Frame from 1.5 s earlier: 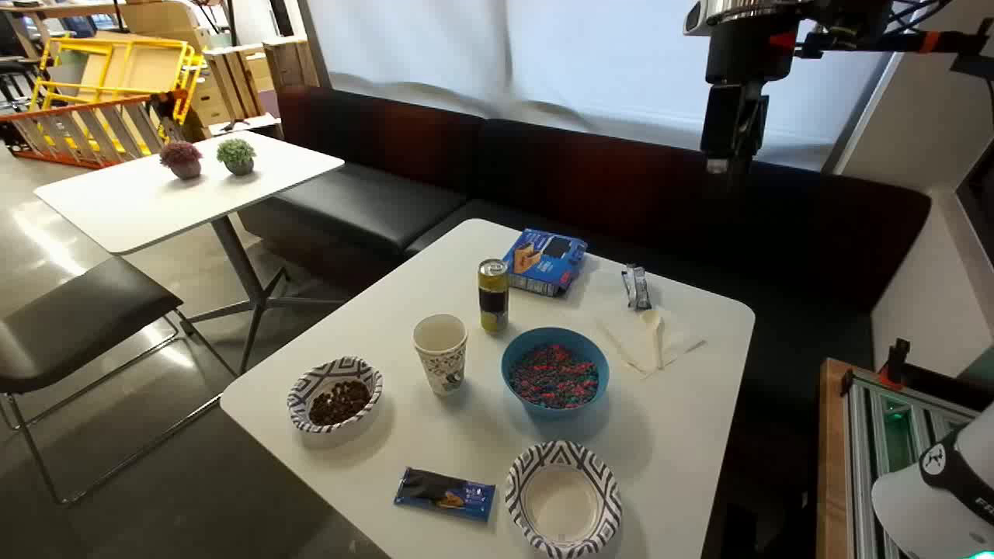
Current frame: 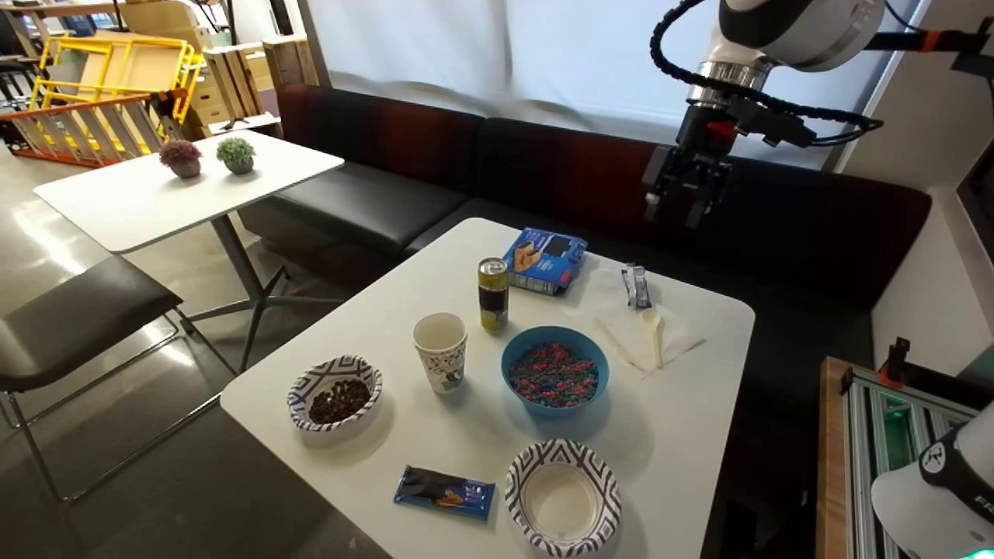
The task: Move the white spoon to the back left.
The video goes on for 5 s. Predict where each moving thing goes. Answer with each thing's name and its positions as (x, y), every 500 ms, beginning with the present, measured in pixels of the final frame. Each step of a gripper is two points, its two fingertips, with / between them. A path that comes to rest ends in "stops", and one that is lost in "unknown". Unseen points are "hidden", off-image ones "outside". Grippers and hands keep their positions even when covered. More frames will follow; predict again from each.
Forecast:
white plastic spoon: (654, 335) (654, 335) (654, 335) (654, 335) (654, 335) (654, 335) (654, 336) (656, 336) (643, 337) (585, 341) (529, 349)
gripper: (691, 229)/(653, 224) (659, 274)/(618, 268) (655, 282)/(614, 278) (666, 297)/(623, 293) (670, 322)/(630, 319) (663, 326)/(640, 325) (665, 332)/(642, 332) (656, 334)/(648, 334) (659, 326)/(650, 325) (616, 316)/(605, 315) (532, 345)/(521, 342)

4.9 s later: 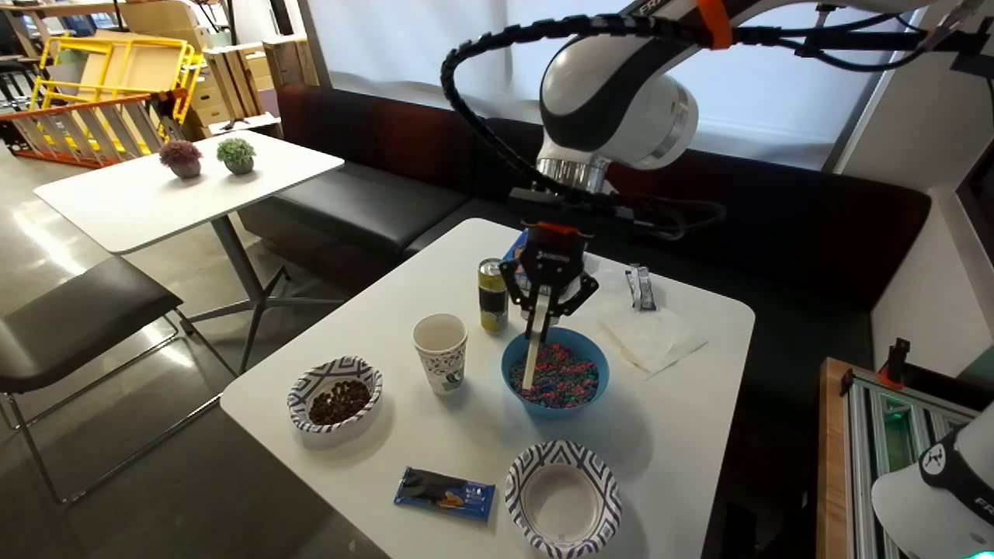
white plastic spoon: (534, 345) (493, 375) (458, 400) (458, 398) (438, 406) (413, 416) (396, 423) (390, 424) stops
gripper: (543, 341)/(531, 339) (488, 357)/(477, 353) (474, 395)/(464, 391) (474, 389)/(464, 385) (467, 402)/(457, 398) (433, 414)/(424, 409) (402, 417)/(395, 411) (391, 423)/(384, 418) (396, 426)/(383, 416) (410, 427)/(366, 404) (495, 370)/(434, 369)

